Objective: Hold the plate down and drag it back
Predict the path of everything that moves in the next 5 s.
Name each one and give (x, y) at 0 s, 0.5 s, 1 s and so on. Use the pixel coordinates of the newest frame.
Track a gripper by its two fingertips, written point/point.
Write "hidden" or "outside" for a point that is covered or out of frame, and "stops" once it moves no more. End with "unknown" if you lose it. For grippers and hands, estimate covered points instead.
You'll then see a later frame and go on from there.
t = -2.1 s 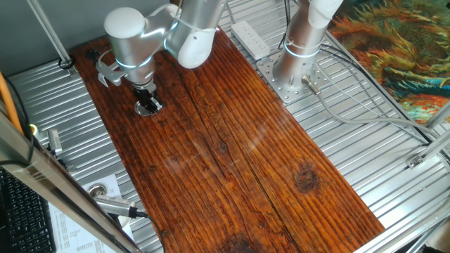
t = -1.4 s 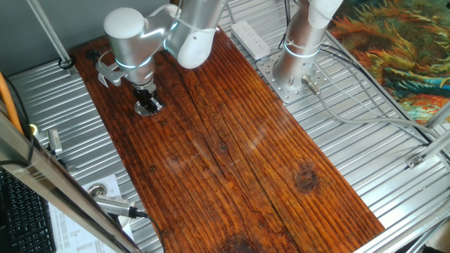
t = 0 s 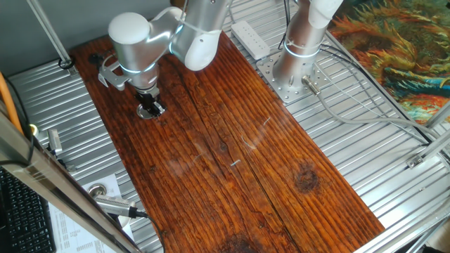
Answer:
small round metal plate: (150, 110) (151, 112) (152, 113) (154, 115) (155, 116) (157, 117) (160, 119) (161, 120) (163, 121) stops
gripper: (154, 117)/(153, 116) (155, 118)/(155, 117) (156, 119)/(156, 119) (158, 121)/(157, 120) (160, 122)/(159, 122) (161, 124)/(161, 123) (163, 125)/(162, 125) (164, 127)/(164, 126) (166, 128)/(166, 127) stops

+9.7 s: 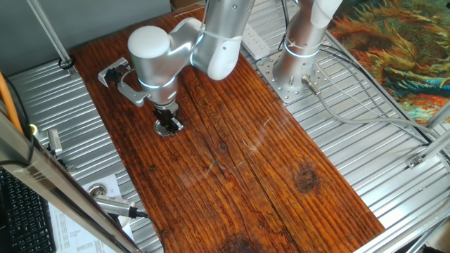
small round metal plate: (167, 126) (169, 129) (170, 130) (172, 132) (173, 133) (175, 135) (176, 136) (177, 137) stops
gripper: (171, 133)/(171, 132) (173, 135)/(172, 135) (174, 137)/(174, 137) (175, 138)/(175, 138) (176, 140)/(176, 139) (178, 141)/(177, 141) (179, 142)/(178, 142) (180, 144)/(180, 143) stops

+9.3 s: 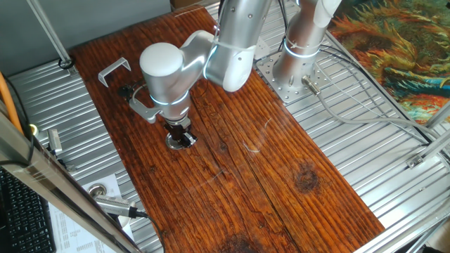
small round metal plate: (180, 141) (181, 143) (183, 146) (184, 148) (186, 150) (187, 151) (188, 152) (190, 154) (192, 156) stops
gripper: (183, 147)/(183, 146) (185, 150)/(185, 150) (187, 153)/(187, 152) (188, 155)/(188, 155) (189, 156)/(189, 156) (191, 158)/(190, 157) (192, 159)/(191, 158) (193, 160)/(193, 160) (195, 163)/(195, 162) stops

